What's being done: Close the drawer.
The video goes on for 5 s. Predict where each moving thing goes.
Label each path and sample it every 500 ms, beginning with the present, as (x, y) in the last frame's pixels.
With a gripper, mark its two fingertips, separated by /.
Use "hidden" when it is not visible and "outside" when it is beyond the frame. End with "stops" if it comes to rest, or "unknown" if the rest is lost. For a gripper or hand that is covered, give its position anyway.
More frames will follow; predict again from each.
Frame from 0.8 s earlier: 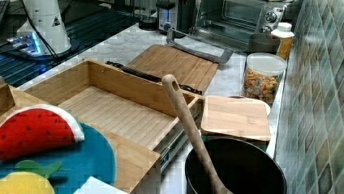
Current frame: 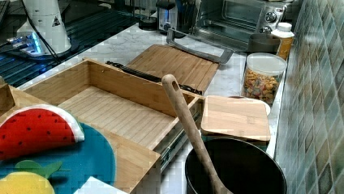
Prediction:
wooden drawer with black handle: (115, 107) (115, 107) (115, 107) (115, 107) (113, 109) (111, 110) (108, 112) (86, 132) (64, 151) (57, 158) (57, 158)
black robot gripper: (182, 32)/(187, 33) (174, 46)/(179, 47) (167, 61)/(171, 62) (159, 76)/(162, 77) (157, 81)/(161, 82) (157, 83)/(161, 84) (157, 85)/(161, 86) (134, 102)/(138, 103) (111, 119)/(116, 121) (106, 125)/(110, 126) (106, 125)/(110, 126)

